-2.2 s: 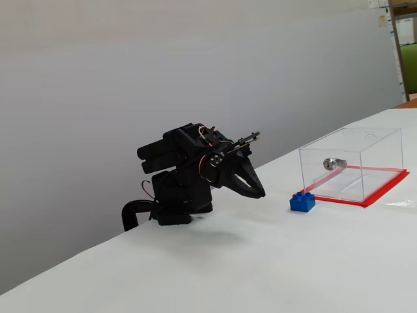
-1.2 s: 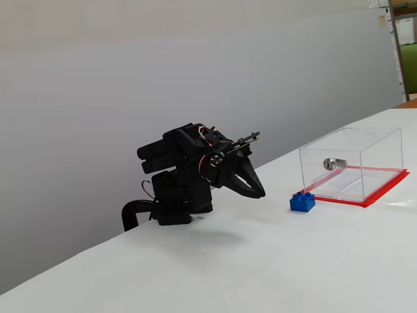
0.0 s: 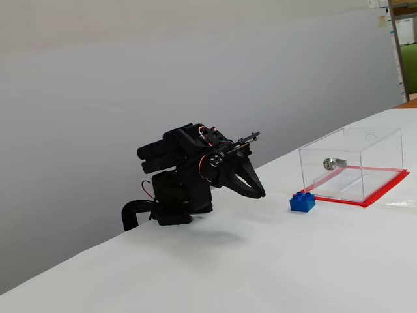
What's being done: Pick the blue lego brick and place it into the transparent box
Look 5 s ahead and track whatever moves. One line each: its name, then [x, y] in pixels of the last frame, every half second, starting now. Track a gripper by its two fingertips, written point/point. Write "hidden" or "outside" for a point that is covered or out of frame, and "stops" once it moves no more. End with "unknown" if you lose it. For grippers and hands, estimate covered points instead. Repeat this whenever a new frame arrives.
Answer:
black robot gripper: [259, 197]/[264, 195] [259, 197]/[264, 195] [261, 196]/[266, 194] [264, 187]/[269, 185] [269, 173]/[273, 171] [280, 158]/[285, 155] [277, 162]/[285, 153] [267, 176]/[287, 161] [265, 188]/[293, 171] [270, 194]/[298, 179] [279, 201]/[305, 185]

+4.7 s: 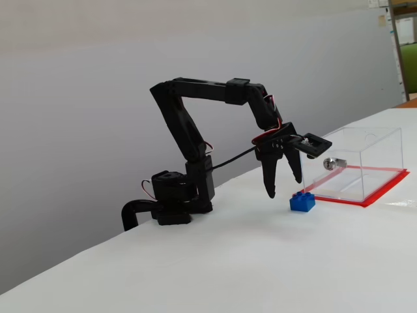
blue lego brick: [302, 202] [302, 202] [302, 202] [302, 202] [302, 202] [303, 202] [303, 202] [304, 199] [308, 185] [312, 170] [316, 153]
black robot gripper: [272, 198]/[300, 183] [283, 203]/[308, 187] [283, 205]/[308, 190] [282, 209]/[308, 194] [282, 210]/[308, 194] [293, 209]/[308, 194] [294, 208]/[308, 194] [297, 201]/[309, 191] [300, 188]/[312, 176] [304, 175]/[314, 162] [307, 158]/[317, 144]

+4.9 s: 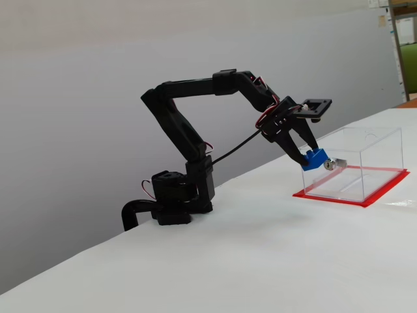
blue lego brick: [315, 159] [319, 127] [324, 100] [332, 97] [344, 101] [349, 106] [344, 162] [342, 176] stops
black robot gripper: [306, 164]/[317, 150] [312, 131]/[320, 118] [319, 104]/[324, 92] [329, 101]/[332, 90] [343, 104]/[344, 95] [348, 109]/[349, 101] [348, 114]/[346, 101] [349, 113]/[345, 101] [347, 104]/[345, 97] [338, 87]/[338, 84] [318, 75]/[319, 73]

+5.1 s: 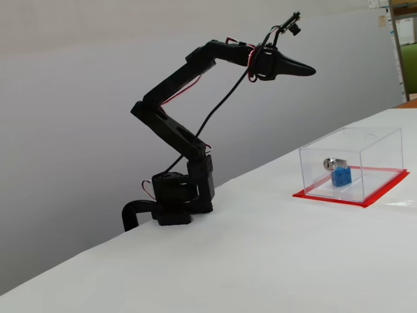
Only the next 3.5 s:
black robot gripper: [314, 73]/[315, 71] [287, 76]/[289, 74] [272, 116]/[275, 114] [259, 155]/[264, 153] [257, 191]/[262, 189] [256, 200]/[261, 198] [259, 201]/[263, 200] [258, 204]/[262, 202]

